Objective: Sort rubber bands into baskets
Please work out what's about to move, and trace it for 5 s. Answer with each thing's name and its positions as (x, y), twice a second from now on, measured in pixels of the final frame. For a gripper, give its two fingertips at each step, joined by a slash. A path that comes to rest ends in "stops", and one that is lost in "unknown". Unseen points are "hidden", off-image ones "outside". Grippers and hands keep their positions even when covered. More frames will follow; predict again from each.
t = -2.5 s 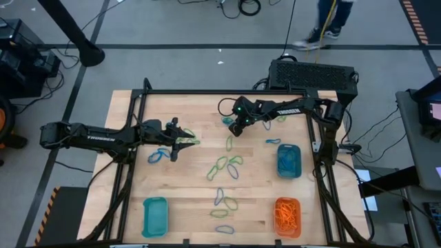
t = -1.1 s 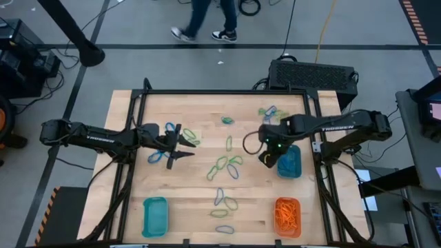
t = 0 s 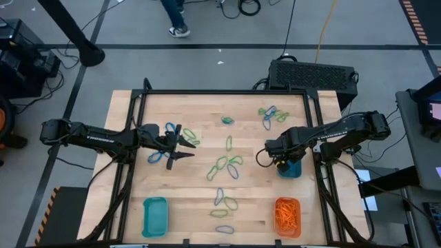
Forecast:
robot's left gripper: (196, 148)/(194, 155) (196, 147)/(195, 154) (203, 151)/(202, 158) (206, 152)/(205, 159) (206, 153)/(205, 159) (206, 153)/(204, 159) (206, 153)/(204, 159) (206, 153)/(204, 159) (204, 153)/(203, 159) (196, 150)/(194, 157) (191, 157)/(190, 163)
robot's right gripper: (296, 158)/(296, 158) (295, 160)/(300, 156) (272, 146)/(277, 143) (262, 129)/(265, 128) (264, 133)/(267, 131) (264, 130)/(267, 128) (264, 131)/(266, 129) (266, 130)/(266, 130) (271, 136)/(271, 136) (279, 161)/(279, 161) (290, 165)/(290, 165)

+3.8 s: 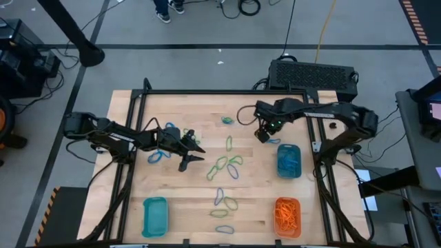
robot's left gripper: (205, 153)/(204, 160) (200, 150)/(199, 157) (192, 153)/(191, 159) (190, 166)/(188, 172) (190, 170)/(188, 177) (190, 171)/(188, 178) stops
robot's right gripper: (269, 131)/(269, 131) (273, 149)/(273, 149) (288, 165)/(288, 165) (291, 165)/(291, 165) (289, 169)/(292, 167) (263, 176)/(266, 174) (237, 206)/(238, 202) (227, 227)/(226, 222) (227, 228)/(226, 223) (227, 228)/(227, 225) (222, 219)/(222, 219)

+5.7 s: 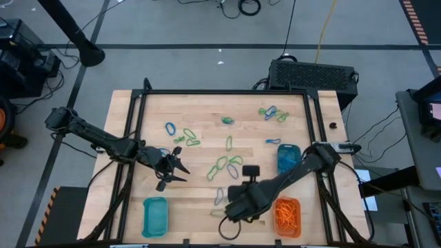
robot's left gripper: (190, 174)/(187, 181) (190, 174)/(187, 181) (190, 174)/(187, 181) (190, 174)/(187, 181) (190, 172)/(187, 180) (192, 165)/(190, 173) (185, 141)/(187, 148) (171, 131)/(174, 136) (170, 132)/(174, 137) (171, 133)/(172, 136) (173, 131)/(173, 131)
robot's right gripper: (247, 188)/(247, 188) (277, 156)/(277, 156) (291, 158)/(291, 158) (292, 158)/(292, 158) (291, 159)/(295, 156) (269, 145)/(272, 143) (241, 127)/(243, 125) (234, 137)/(235, 134) (230, 135)/(231, 132) stops

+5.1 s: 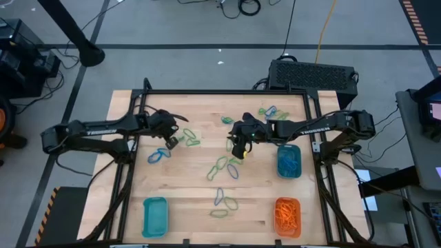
blue rubber band: hidden hidden hidden (193, 158) (194, 156) (204, 158) (209, 158) hidden hidden (289, 162) (289, 162)
robot's left gripper: (175, 132)/(176, 132) (190, 152)/(190, 153) (193, 162)/(193, 162) (193, 162)/(193, 162) (193, 162)/(193, 163) (191, 154)/(190, 160) (174, 133)/(177, 139) (174, 137)/(177, 142) (173, 139)/(176, 144) (169, 142)/(172, 148) (162, 149)/(165, 154)
robot's right gripper: (227, 137)/(229, 134) (208, 148)/(208, 144) (196, 160)/(194, 151) (194, 161)/(193, 153) (194, 158)/(194, 158) (196, 156)/(196, 156) (229, 154)/(229, 154) (277, 153)/(277, 153) (288, 155)/(288, 155) (287, 157)/(290, 153) (267, 158)/(270, 154)

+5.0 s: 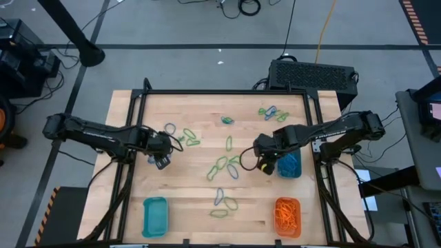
blue rubber band: (164, 153) hidden hidden hidden hidden hidden (197, 168) (199, 167) (203, 165) (225, 158) hidden
robot's left gripper: (162, 149)/(165, 154) (164, 149)/(167, 155) (164, 151)/(166, 157) (164, 158)/(164, 158) (179, 162)/(179, 162) (189, 168)/(189, 168) (196, 168)/(196, 168) (197, 167)/(197, 167) (195, 163)/(194, 169) (186, 155)/(186, 163) (193, 161)/(193, 169)
robot's right gripper: (267, 158)/(270, 154) (241, 163)/(242, 158) (232, 162)/(232, 157) (228, 161)/(229, 155) (218, 165)/(218, 160) (200, 167)/(200, 162) (200, 170)/(199, 165) (199, 169)/(199, 164) (201, 164)/(201, 164) (237, 158)/(237, 158) (281, 162)/(281, 162)

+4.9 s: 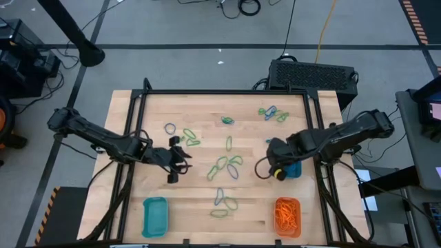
robot's left gripper: (192, 158)/(192, 166) (194, 165)/(193, 173) (197, 176)/(194, 184) (207, 188)/(204, 196) (213, 186)/(211, 194) (210, 188)/(207, 196) (210, 188)/(207, 196) (203, 162)/(202, 170) (200, 151)/(200, 159) stops
robot's right gripper: (279, 161)/(279, 161) (291, 162)/(291, 161) (293, 163)/(297, 158) (267, 170)/(270, 165) (254, 143)/(258, 139) (264, 142)/(268, 139) (265, 144)/(268, 141) (270, 141)/(270, 140) (269, 148)/(269, 148) (282, 162)/(282, 162) (288, 162)/(288, 162)

